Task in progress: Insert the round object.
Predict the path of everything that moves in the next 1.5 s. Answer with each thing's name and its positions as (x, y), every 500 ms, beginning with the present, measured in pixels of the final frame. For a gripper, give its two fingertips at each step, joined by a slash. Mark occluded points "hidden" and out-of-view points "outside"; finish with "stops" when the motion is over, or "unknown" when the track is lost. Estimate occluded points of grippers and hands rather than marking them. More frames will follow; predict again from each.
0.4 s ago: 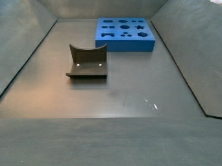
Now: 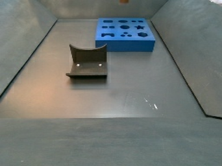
brown cylinder: (124, 1) (126, 8) (126, 15) (126, 23)
robot gripper: outside outside (120, 10)/(133, 11) (120, 19)/(131, 20)

